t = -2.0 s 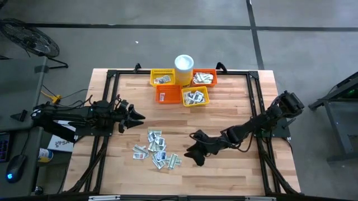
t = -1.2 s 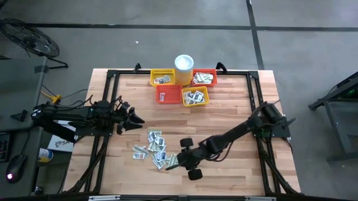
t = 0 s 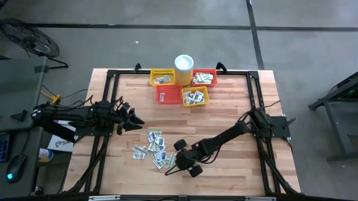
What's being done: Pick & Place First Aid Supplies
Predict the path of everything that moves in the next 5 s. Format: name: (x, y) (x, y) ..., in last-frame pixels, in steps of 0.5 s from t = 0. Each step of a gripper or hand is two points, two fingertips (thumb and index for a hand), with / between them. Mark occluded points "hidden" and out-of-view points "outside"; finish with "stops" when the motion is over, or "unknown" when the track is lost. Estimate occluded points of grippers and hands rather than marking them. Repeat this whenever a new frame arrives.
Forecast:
green-white bandage strip: (172, 161) (173, 162) (175, 160) hidden hidden hidden hidden (202, 78) stops
hand on the right: outside outside outside outside outside outside outside (228, 198)/(231, 190) (228, 193)/(231, 184) stops
robot's left gripper: (144, 124)/(142, 128) (144, 124)/(142, 128) (144, 124)/(142, 128) (144, 124)/(142, 128) (144, 123)/(142, 127) (145, 121)/(143, 125) (146, 116)/(145, 119) (146, 113)/(145, 116) stops
robot's right gripper: (181, 164)/(179, 160) (181, 163)/(181, 163) (182, 162)/(182, 162) (180, 164)/(180, 164) (186, 134)/(186, 134) (203, 108)/(203, 108) (205, 82)/(205, 82) (208, 73)/(208, 73) (208, 73)/(208, 73) (209, 75)/(209, 75) (208, 79)/(208, 74)

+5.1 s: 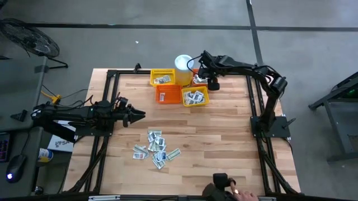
robot's left gripper: (146, 113)/(145, 116) (146, 114)/(145, 116) (145, 118)/(145, 120) (144, 124)/(142, 127) stops
robot's right gripper: (209, 80)/(209, 74) (214, 88)/(216, 81) (199, 109)/(203, 104) (190, 125)/(195, 121) (180, 147)/(184, 142) (166, 154)/(170, 150) (167, 150)/(172, 146) (172, 153)/(178, 149) (175, 152)/(181, 148) (175, 156)/(181, 152) (178, 154)/(181, 152)

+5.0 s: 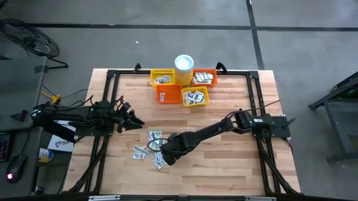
robot's right gripper: (178, 154)/(181, 152) (182, 153)/(182, 153) (183, 143)/(183, 143) (202, 116)/(202, 116) (210, 88)/(210, 88) (215, 69)/(215, 69) (211, 66)/(211, 66) (210, 70)/(210, 70) (212, 71)/(212, 71) stops

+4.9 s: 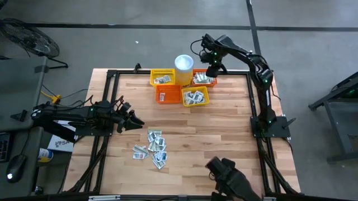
robot's left gripper: (144, 124)/(142, 127) (144, 124)/(142, 127) (144, 124)/(142, 127) (145, 118)/(144, 120) (145, 118)/(145, 121) (145, 123)/(144, 125) (145, 122)/(144, 126) (145, 127)/(145, 131) (143, 132)/(145, 134) (144, 133)/(147, 135) (144, 136)/(147, 137)
robot's right gripper: (212, 74)/(213, 70) (205, 79)/(206, 76) (203, 94)/(205, 90) (190, 113)/(191, 108) (182, 127)/(183, 121) (180, 132)/(181, 128) (184, 138)/(185, 135) (204, 133)/(204, 131) (209, 131)/(210, 130) stops

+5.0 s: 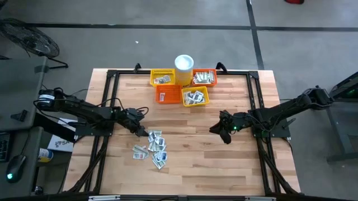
blue-white wipe packet: (152, 137) (152, 137) (152, 137) (152, 137) (152, 137) (153, 137) (157, 135) (167, 123) (176, 112) (183, 105) (190, 100)
robot's left gripper: (144, 136)/(147, 137) (144, 135)/(147, 138) (145, 135)/(148, 137) (146, 135)/(148, 137) (148, 135)/(149, 136) (149, 137)/(149, 137) (154, 135)/(154, 135) (163, 120)/(163, 120) (173, 111)/(173, 111) (187, 101)/(187, 101) (191, 96)/(191, 96)
robot's right gripper: (209, 132)/(210, 130) (209, 132)/(209, 130) (209, 132)/(209, 130) (209, 131)/(209, 130) (209, 132)/(209, 130) (209, 132)/(209, 130) (209, 132)/(209, 130) (209, 131)/(209, 129) (209, 130)/(209, 128) (209, 129)/(209, 128) (214, 126)/(214, 124)

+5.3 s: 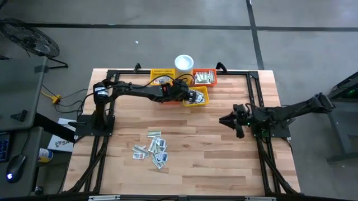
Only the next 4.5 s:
robot's left gripper: (189, 94)/(189, 94) (189, 96)/(189, 96) (188, 96)/(191, 97) (175, 97)/(179, 100) (154, 114)/(159, 116) (145, 129)/(150, 130) (145, 132)/(151, 133) (147, 134)/(152, 134) stops

